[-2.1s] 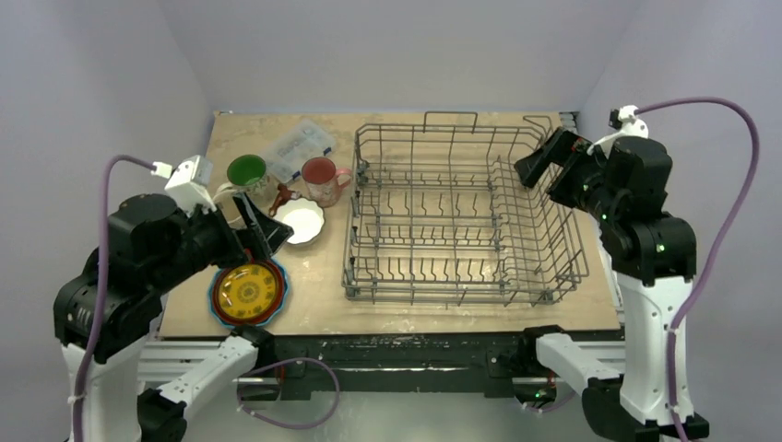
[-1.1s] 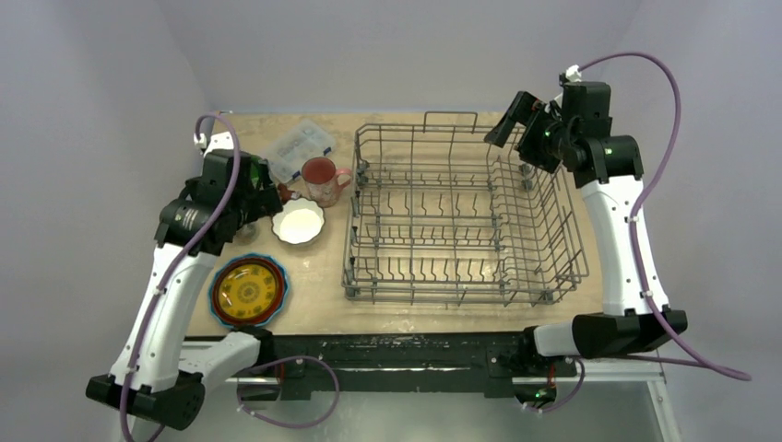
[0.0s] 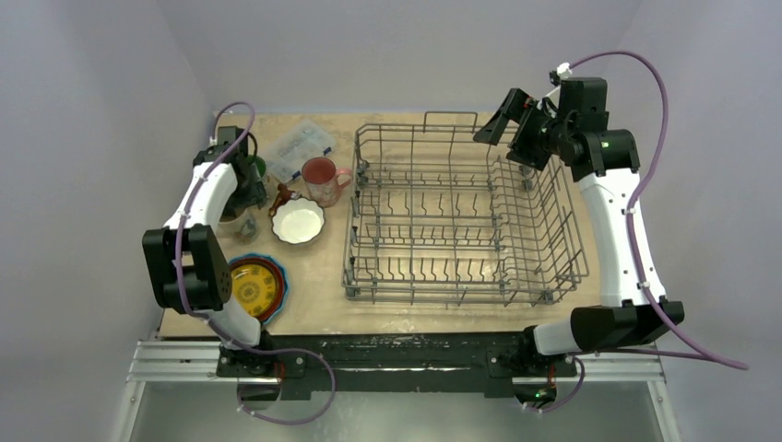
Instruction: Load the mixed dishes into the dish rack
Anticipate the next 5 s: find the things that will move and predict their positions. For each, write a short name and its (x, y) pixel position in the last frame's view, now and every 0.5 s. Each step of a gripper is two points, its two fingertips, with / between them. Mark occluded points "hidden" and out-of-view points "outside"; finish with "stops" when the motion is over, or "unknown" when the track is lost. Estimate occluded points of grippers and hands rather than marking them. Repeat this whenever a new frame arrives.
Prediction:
cream seahorse mug: (237, 222) (235, 223) (235, 222) (267, 203) (343, 167) (404, 133) (426, 126) (430, 130) (425, 134) (422, 132) (399, 128)
robot's left gripper: (236, 215)/(257, 208) (248, 215)/(253, 214) (234, 213)/(239, 211) (265, 194)/(268, 191) (338, 147)/(339, 144) (390, 118)/(389, 113) (410, 111)/(407, 106) (417, 113)/(414, 109) (409, 130)/(400, 118) (357, 178)/(356, 148) (294, 226)/(319, 201)
robot's right gripper: (476, 136)/(508, 154) (476, 137)/(508, 155) (471, 141)/(502, 160) (446, 152)/(476, 167) (416, 175)/(440, 179) (404, 192)/(415, 179) (403, 181)/(414, 167) (411, 170)/(418, 157) (412, 174)/(414, 168) (417, 170)/(421, 166) (403, 164)/(407, 160)

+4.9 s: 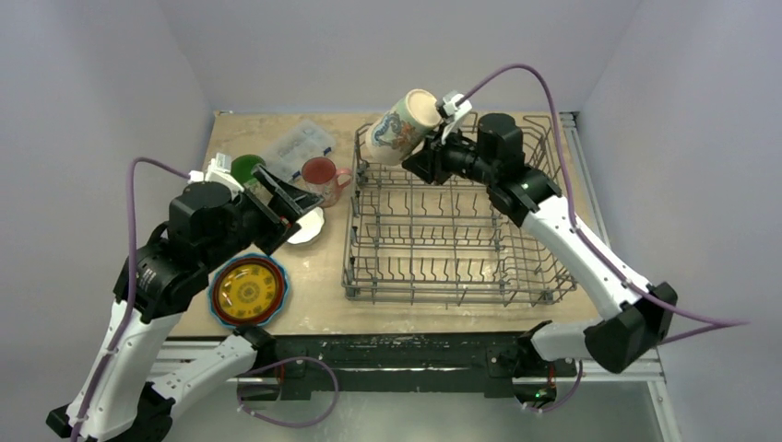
cream seahorse mug: (402, 128) (379, 129) (382, 137) (381, 143) (377, 149) (382, 154) stops
robot's left gripper: (299, 224)/(321, 197) (285, 229)/(318, 224) (279, 223)/(320, 227) (274, 221)/(316, 227) (269, 221)/(311, 229) (267, 221)/(310, 228) (260, 227)/(304, 227) (280, 235)/(321, 226) (297, 216)/(331, 196) (294, 197)/(323, 179) (295, 188)/(322, 177)
robot's right gripper: (405, 163)/(409, 159) (393, 158)/(397, 154) (404, 162)/(407, 158) (403, 159)/(406, 155) (398, 170)/(400, 166) (395, 167)/(405, 152) (393, 158)/(418, 135) (421, 164)/(457, 149) (455, 189)/(493, 185) (458, 201)/(498, 197) (459, 199)/(499, 193)

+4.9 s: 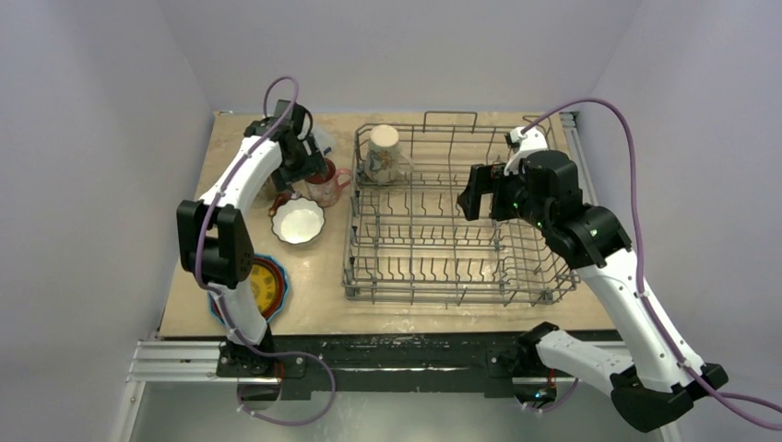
pink patterned mug: (323, 182) (323, 182) (323, 180) (307, 148) (291, 177) (328, 190) (337, 171) (346, 150) (350, 140) (353, 139) (378, 129)
robot's left gripper: (294, 191)/(322, 179) (304, 181)/(318, 175) (305, 180)/(307, 180) (280, 142)/(283, 141) (263, 180)/(266, 180) (304, 183)/(307, 183) (311, 159)/(314, 161) (321, 137)/(324, 138) (324, 134)/(327, 135) (323, 134)/(325, 136) (298, 147)/(326, 155)
robot's right gripper: (460, 198)/(500, 192) (462, 198)/(502, 192) (463, 200)/(503, 196) (465, 200)/(506, 196) (437, 201)/(472, 200) (402, 179)/(429, 187) (373, 151)/(385, 172) (352, 151)/(357, 176) (354, 157)/(354, 170) (355, 164)/(354, 169) (367, 158)/(367, 162)

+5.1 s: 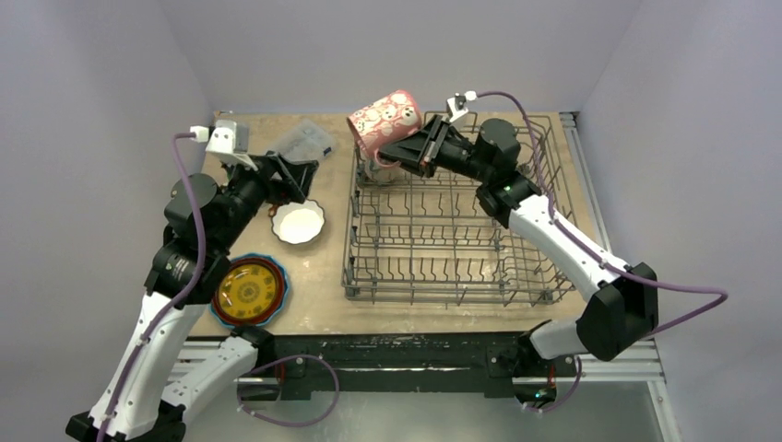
pink patterned mug: (385, 126) (416, 108) (415, 142) (421, 147) (426, 152) (425, 152) (414, 155) stops
robot's left gripper: (283, 157)/(315, 161) (271, 193)/(303, 189) (267, 197)/(302, 198) (273, 195)/(308, 200) (272, 196)/(307, 201) (273, 196)/(308, 201) (275, 196)/(310, 200) (278, 196)/(312, 198) (278, 201)/(312, 200) (289, 221)/(319, 208) (298, 195)/(330, 190)
robot's right gripper: (382, 149)/(382, 152) (421, 135)/(426, 133) (431, 160)/(434, 156) (446, 157)/(449, 153) (447, 168)/(450, 164) (440, 168)/(443, 164) (429, 170)/(431, 167) (419, 169)/(428, 161) (414, 163)/(428, 153) (414, 160)/(434, 154) (429, 193)/(454, 182)

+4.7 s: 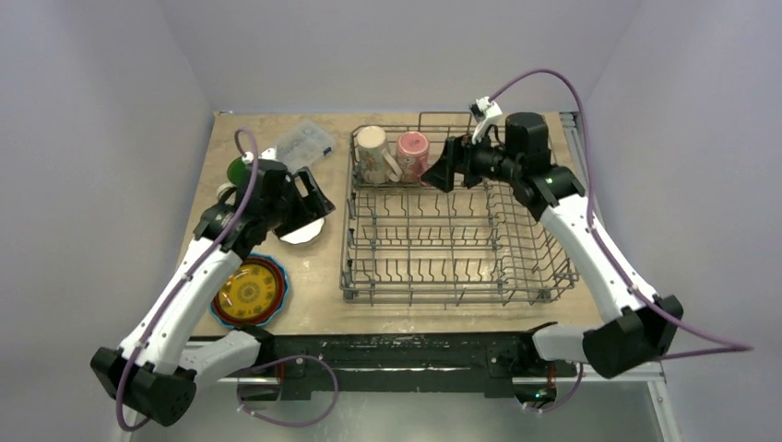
floral mug with green interior: (250, 182) (250, 182) (250, 182) (250, 182) (253, 187) (262, 171) (285, 154) (390, 142) (433, 127) stops
robot's left gripper: (304, 221)/(332, 207) (274, 181)/(307, 182) (251, 175)/(281, 175) (257, 182)/(271, 182) (269, 180)/(270, 180) (255, 173)/(257, 173) (283, 137)/(284, 136) (383, 127)/(383, 125) (417, 109)/(416, 107) (416, 107)/(415, 105) (415, 120)/(402, 102)
robot's right gripper: (422, 177)/(446, 168) (433, 197)/(461, 187) (436, 188)/(467, 182) (437, 190)/(469, 186) (439, 189)/(472, 184) (442, 190)/(476, 185) (430, 203)/(457, 197) (419, 199)/(433, 183) (424, 170)/(429, 162) (427, 162)/(430, 159) (427, 163)/(428, 163)

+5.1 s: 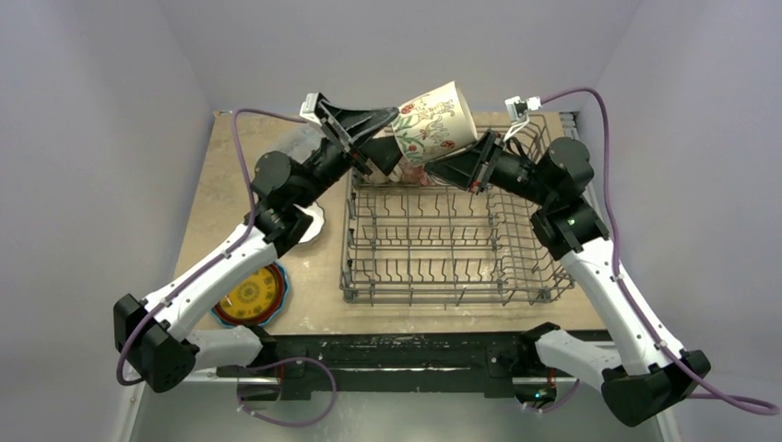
floral mug with green interior: (434, 125) (447, 137) (451, 148) (447, 134) (446, 135) (446, 141) (446, 150) (445, 158) stops
robot's left gripper: (413, 134)/(398, 111) (329, 206)/(349, 183) (293, 198)/(326, 189) (278, 196)/(315, 199) (278, 192)/(315, 198) (285, 187)/(322, 192) (287, 186)/(324, 191) (287, 186)/(323, 192) (288, 202)/(324, 198) (298, 246)/(329, 232) (291, 245)/(322, 230)
robot's right gripper: (427, 164)/(429, 164) (449, 178)/(453, 177) (464, 177)/(469, 175) (461, 155)/(465, 153) (459, 159)/(464, 157) (460, 169)/(464, 167) (458, 172)/(463, 170) (451, 169)/(467, 164) (451, 161)/(474, 155) (446, 186)/(470, 180) (447, 188)/(479, 180)

